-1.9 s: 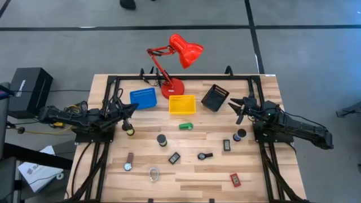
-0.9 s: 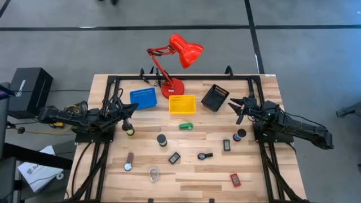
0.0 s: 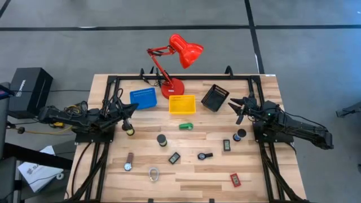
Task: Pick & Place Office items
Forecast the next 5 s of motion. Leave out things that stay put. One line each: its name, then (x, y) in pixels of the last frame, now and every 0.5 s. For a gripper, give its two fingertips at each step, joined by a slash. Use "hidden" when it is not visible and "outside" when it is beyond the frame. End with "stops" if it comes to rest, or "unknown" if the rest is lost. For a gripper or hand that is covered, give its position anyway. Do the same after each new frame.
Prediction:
robot's left gripper: (138, 104)/(138, 104) (138, 104)/(138, 104) (138, 104)/(138, 104) (138, 103)/(138, 103) (137, 103)/(137, 103) (137, 103)/(137, 103) (139, 105)/(139, 106) (143, 105)/(144, 107) (147, 108)/(149, 116) (130, 119)/(135, 128) (124, 124)/(130, 130)
robot's right gripper: (228, 103)/(230, 99) (228, 103)/(230, 99) (228, 103)/(230, 99) (228, 102)/(230, 100) (228, 102)/(230, 99) (229, 101)/(231, 97) (229, 101)/(231, 98) (234, 94)/(237, 90) stops

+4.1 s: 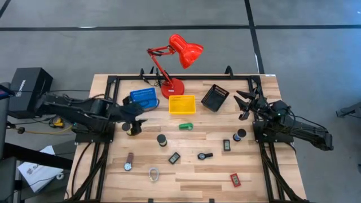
yellow bottle with dark cap: (128, 129) hidden hidden hidden hidden hidden hidden (139, 101) (138, 96) stops
robot's left gripper: (143, 112)/(146, 121) (128, 120)/(134, 128) (124, 124)/(130, 130) (125, 126)/(130, 131) (125, 126)/(129, 131) (125, 126)/(129, 131) (129, 121)/(134, 127) (134, 100)/(139, 105) (133, 95)/(138, 99) stops

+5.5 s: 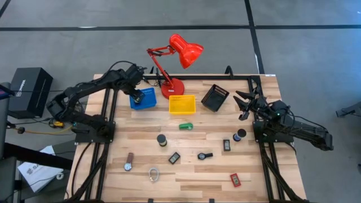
robot's left gripper: (131, 89)/(137, 94) (136, 89)/(141, 94) (151, 105)/(153, 111) (161, 116)/(162, 122) (164, 114)/(165, 119) stops
robot's right gripper: (234, 96)/(236, 92) (234, 96)/(236, 92) (234, 96)/(236, 92) (233, 97)/(234, 93) (224, 111)/(224, 106) (201, 119)/(201, 114) (185, 132)/(184, 127) (183, 128)/(182, 121) (184, 128)/(184, 121) (185, 129)/(184, 123) (184, 127)/(184, 125)

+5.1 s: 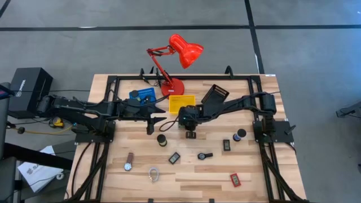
green correction tape dispenser: (184, 125) hidden hidden hidden (179, 105) stops
robot's right gripper: (184, 127)/(184, 125) (181, 109)/(182, 107) (176, 101)/(177, 98) (177, 102)/(178, 99) (184, 104)/(184, 98) (203, 109)/(204, 103) (211, 134)/(211, 128) (219, 149)/(223, 144) (223, 157)/(227, 153) (220, 149)/(225, 147) (226, 147)/(231, 147)

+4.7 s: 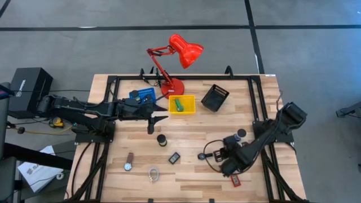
robot's right gripper: (223, 150)/(228, 148) (224, 147)/(230, 147) (223, 146)/(229, 145) (222, 145)/(228, 145) (219, 144)/(227, 143) (218, 146)/(226, 145) (213, 148)/(220, 146) (212, 148)/(219, 146) (211, 143)/(219, 143) (212, 141)/(219, 142) (213, 140)/(220, 142)

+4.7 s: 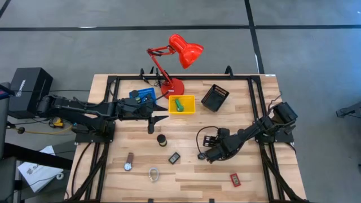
robot's right gripper: (212, 141)/(220, 142) (214, 140)/(220, 141) (213, 139)/(221, 140) (214, 137)/(222, 138) (215, 135)/(221, 135) (217, 119)/(223, 118) (214, 103)/(218, 99) (217, 98)/(220, 94) (216, 99)/(218, 95) (216, 98)/(220, 93) (216, 101)/(219, 95)

